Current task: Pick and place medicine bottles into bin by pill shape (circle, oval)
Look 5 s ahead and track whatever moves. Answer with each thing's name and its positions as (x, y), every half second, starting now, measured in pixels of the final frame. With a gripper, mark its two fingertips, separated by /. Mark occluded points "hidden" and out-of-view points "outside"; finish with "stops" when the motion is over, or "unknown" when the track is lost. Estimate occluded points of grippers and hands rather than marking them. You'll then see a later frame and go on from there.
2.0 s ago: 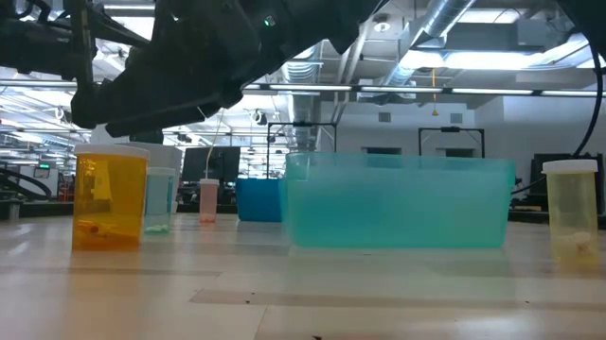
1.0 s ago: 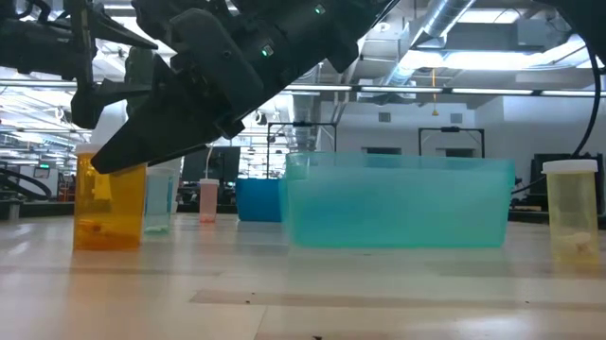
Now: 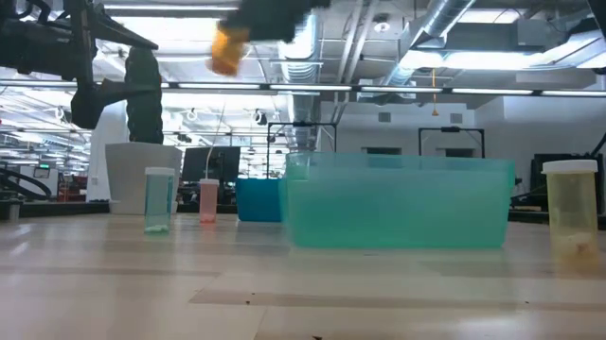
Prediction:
large orange pill bottle: (229, 49) (273, 162) (273, 171) (287, 157) (337, 157) hidden hidden hidden hidden hidden hidden
robot's left gripper: (156, 89)/(158, 50) (156, 89)/(158, 50) (155, 90)/(158, 52) (155, 91)/(158, 53) (154, 95)/(158, 58) (154, 98)/(158, 61) stops
robot's right gripper: (224, 26)/(231, 39) (264, 151)/(273, 154) (263, 158)/(273, 160) (278, 146)/(288, 147) (325, 142)/(335, 144) (302, 163)/(313, 164) (302, 182)/(314, 180) (301, 189)/(314, 188) (302, 164)/(318, 165) (378, 86)/(388, 101) (530, 135)/(539, 137)

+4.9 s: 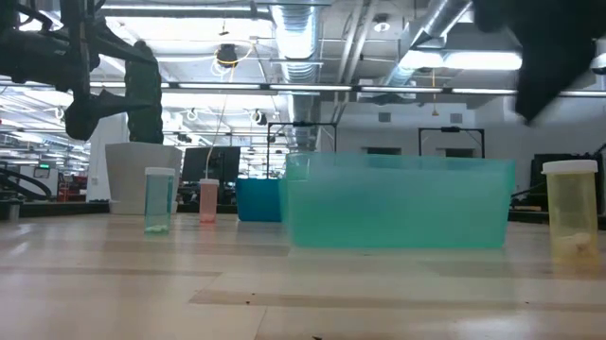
teal plastic bin: (398, 200) (398, 200) (389, 201) (378, 201) (366, 201) (355, 201) stops
robot's right gripper: (511, 115)/(522, 124) (502, 166)/(513, 166) (456, 134)/(471, 147) (500, 157)/(516, 160) (488, 173)/(500, 176) (471, 168)/(480, 174) (459, 95)/(475, 106) (447, 140)/(461, 151) (445, 172)/(460, 179) (445, 196)/(459, 200) (448, 193)/(452, 195)

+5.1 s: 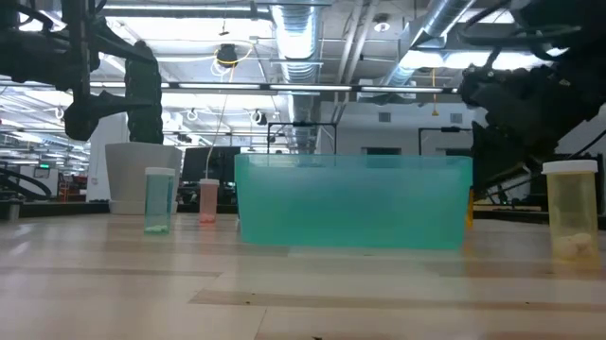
small amber pill bottle: (462, 205) (408, 171) (354, 137) hidden hidden hidden hidden hidden hidden hidden hidden
robot's right gripper: (445, 190)/(450, 192) (434, 121)/(438, 125) (349, 102)/(355, 107) (288, 156)/(296, 158) (290, 188)/(298, 187) (291, 189)/(299, 187) (291, 195)/(299, 194) (287, 197)/(303, 196) (303, 166)/(318, 168) (241, 88)/(258, 96) (192, 139)/(211, 142)

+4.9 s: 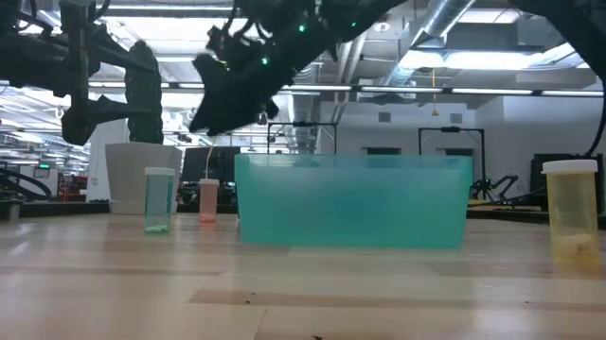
pink pill bottle: (208, 200) (208, 200) (208, 200) (209, 200) (217, 175) (272, 122) (340, 98) hidden hidden hidden hidden
robot's right gripper: (188, 128)/(208, 132) (198, 163)/(217, 166) (198, 176)/(217, 177) (199, 185)/(216, 186) (202, 181)/(211, 181) (257, 72)/(263, 77) (345, 106)/(350, 112) (333, 170)/(339, 171) (326, 188)/(333, 189) (325, 185)/(336, 186) (305, 77)/(315, 89)

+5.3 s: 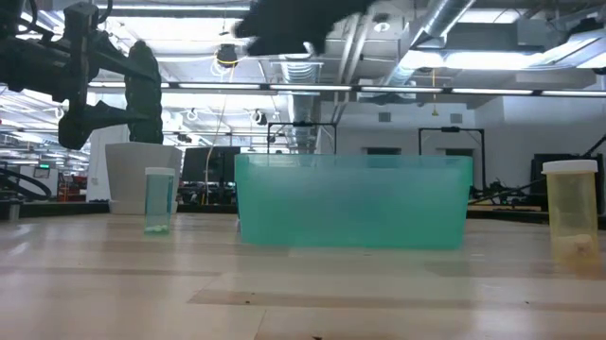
light green pill bottle: (158, 200) (158, 200) (158, 200) (158, 200) (156, 200) (156, 199) (188, 115) (279, 101) hidden hidden hidden
robot's right gripper: (236, 32)/(250, 50) (130, 75)/(154, 92) (146, 168)/(169, 170) (149, 179)/(171, 181) (147, 176)/(164, 179) (151, 176)/(161, 179) (171, 98)/(179, 105) (287, 56)/(290, 65) (289, 144)/(295, 149) (291, 178)/(298, 179) (297, 185)/(304, 186)

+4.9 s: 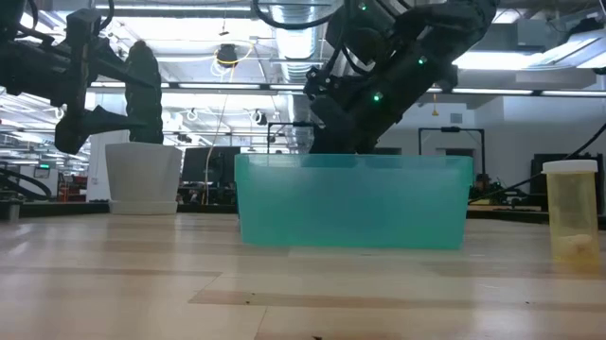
yellow pill bottle: (573, 212) (573, 212) (573, 212) (573, 212) (573, 211) (572, 211) (572, 199) (572, 171) (437, 90) (364, 142) hidden
robot's right gripper: (295, 182)/(301, 183) (297, 186)/(306, 187) (303, 168)/(315, 171) (447, 63)/(441, 87) outside/(569, 133) (583, 170)/(535, 177) (586, 191)/(550, 193) (584, 170)/(560, 175) (436, 69)/(431, 79) (358, 126)/(359, 129) (337, 181)/(339, 180)

